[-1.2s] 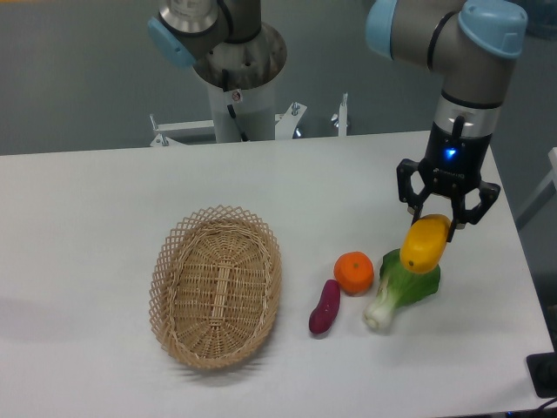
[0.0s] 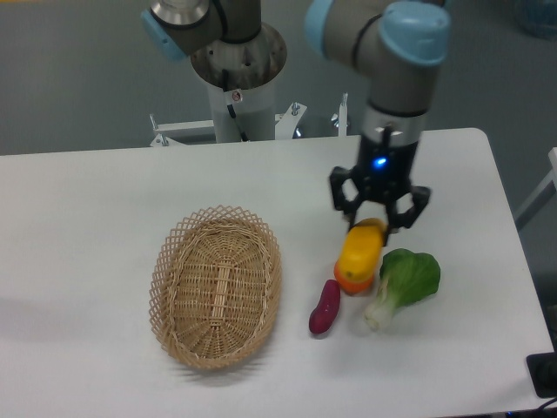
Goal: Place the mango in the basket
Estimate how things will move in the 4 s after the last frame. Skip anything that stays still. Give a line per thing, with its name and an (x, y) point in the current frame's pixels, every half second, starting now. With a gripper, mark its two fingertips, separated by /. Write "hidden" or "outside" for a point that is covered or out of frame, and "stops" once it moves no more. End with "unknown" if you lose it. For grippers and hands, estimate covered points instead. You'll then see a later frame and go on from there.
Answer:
yellow mango: (361, 250) (281, 272) (236, 285) (218, 291) (203, 295) (202, 290) (201, 284) (200, 279) (200, 279)
gripper: (382, 241)/(353, 233) (298, 266)/(272, 259) (242, 279)/(221, 270) (227, 287)/(207, 277) (232, 293)/(194, 273) (264, 292)/(221, 274) (361, 261)/(312, 244) (404, 241)/(354, 223) (409, 237)/(359, 218)

